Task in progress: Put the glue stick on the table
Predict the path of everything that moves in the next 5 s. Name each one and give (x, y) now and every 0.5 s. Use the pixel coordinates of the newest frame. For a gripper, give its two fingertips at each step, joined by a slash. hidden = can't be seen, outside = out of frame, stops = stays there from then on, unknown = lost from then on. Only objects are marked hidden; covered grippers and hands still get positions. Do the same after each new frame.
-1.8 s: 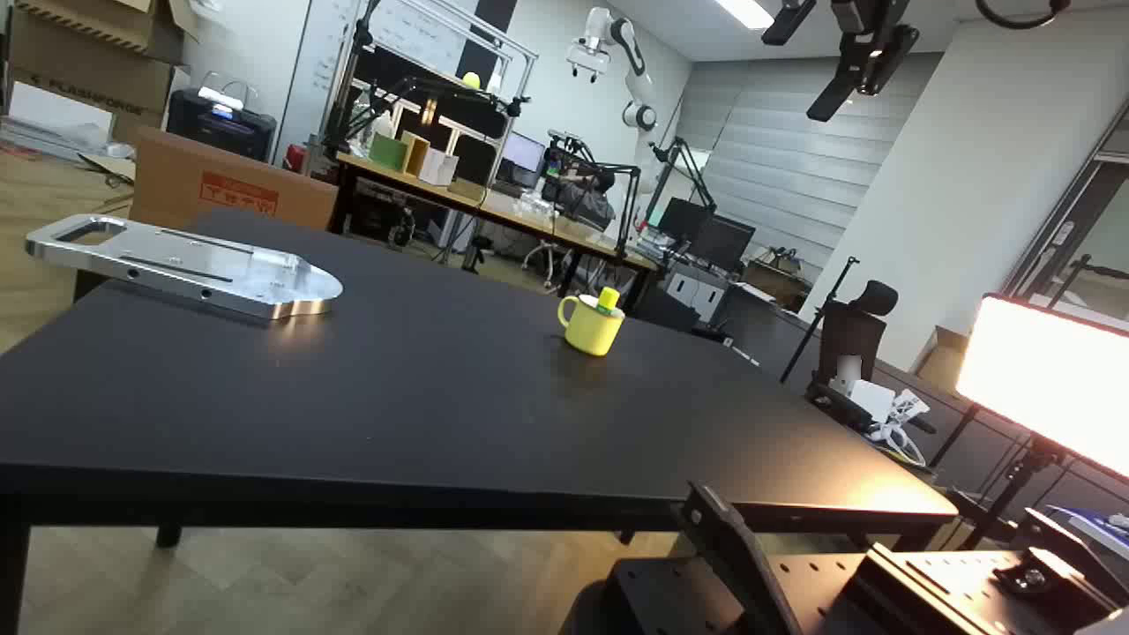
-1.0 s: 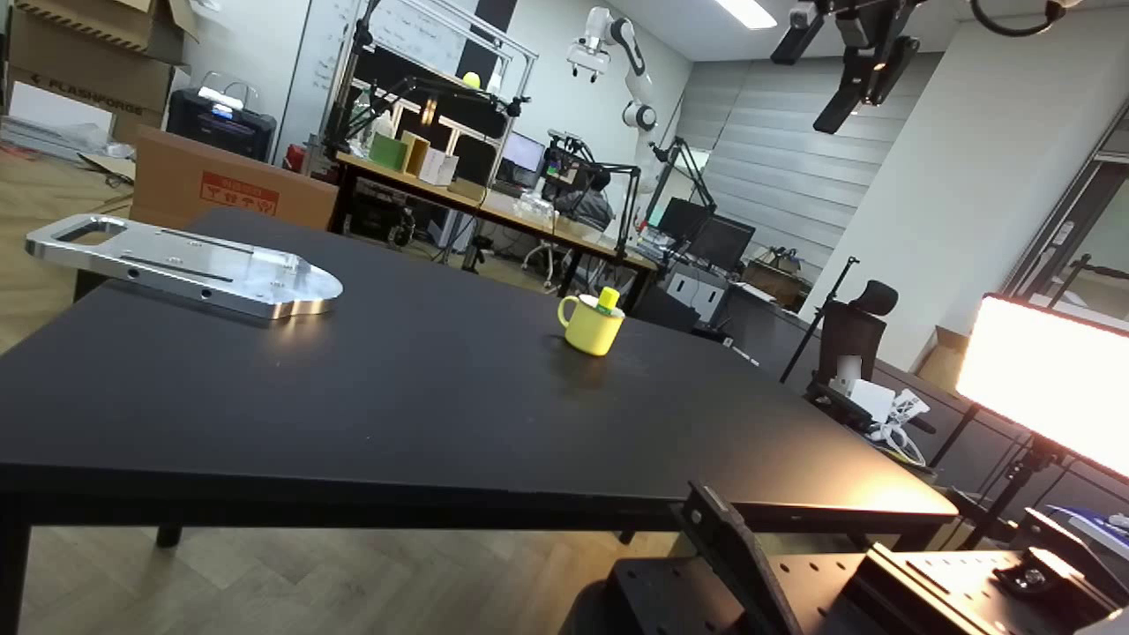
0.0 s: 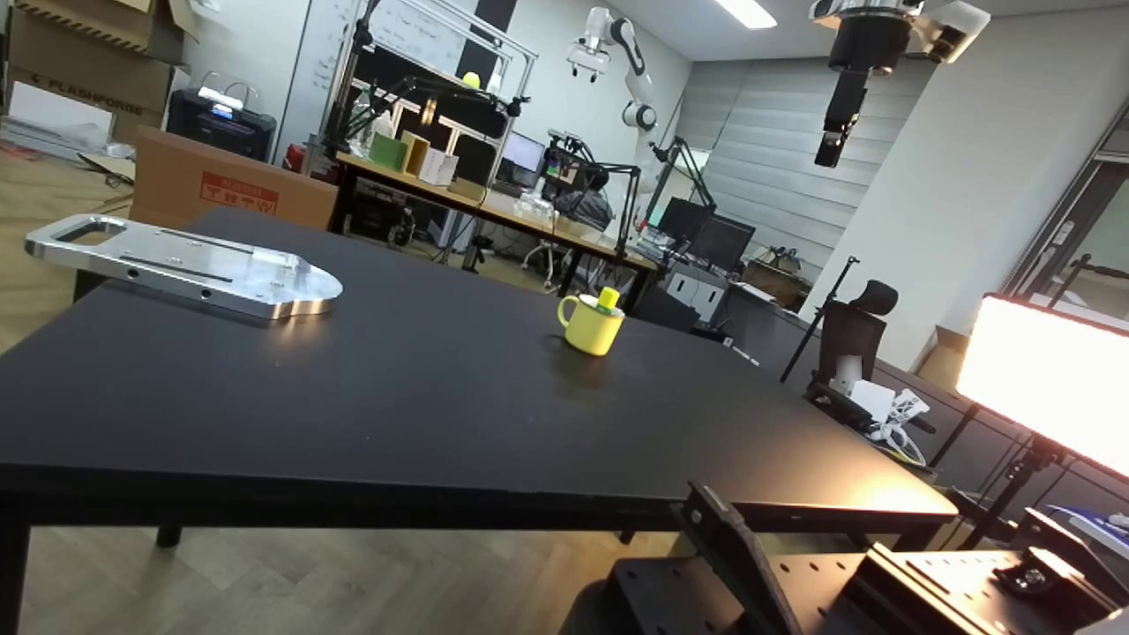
gripper: (826, 166)/(822, 165) (825, 163)/(822, 163) (802, 179)/(791, 182) (740, 215)/(722, 216) (666, 221)/(650, 221) (634, 256)/(620, 259) (630, 259)/(615, 263) (629, 276)/(614, 282) (624, 291)/(609, 298) (617, 304)/(609, 309) (607, 297)/(603, 301)

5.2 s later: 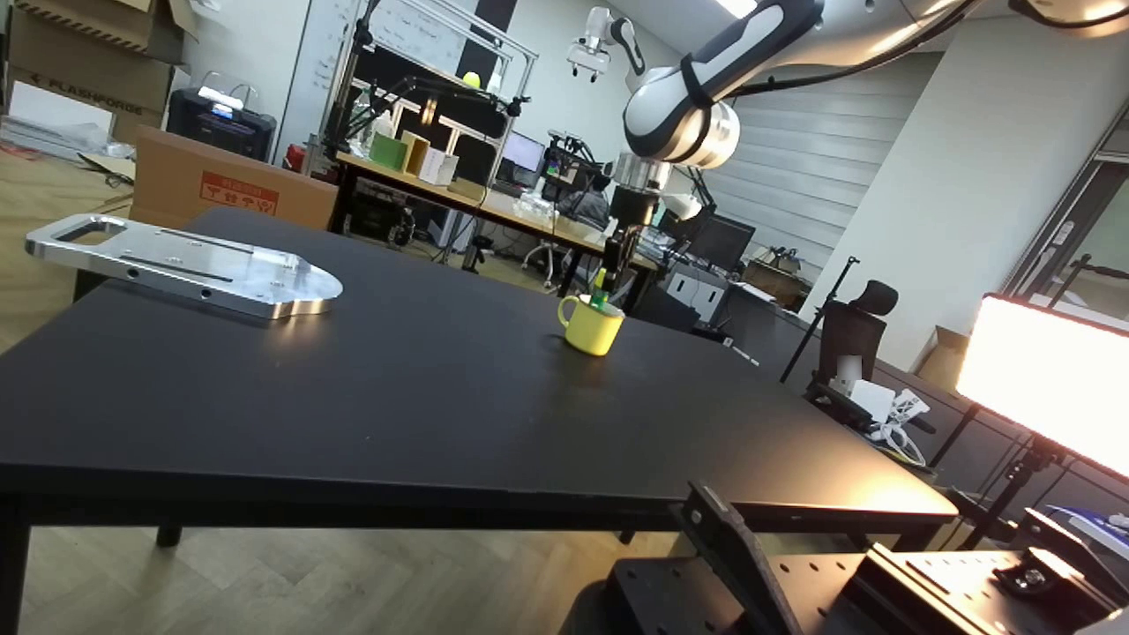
green and yellow glue stick: (600, 300) (653, 254) (739, 275) (804, 344) (817, 394) (803, 409) stops
gripper: (612, 287)/(607, 290) (665, 238)/(661, 239) (753, 260)/(748, 261) (831, 333)/(822, 334) (840, 385)/(828, 384) (826, 400)/(815, 398) stops

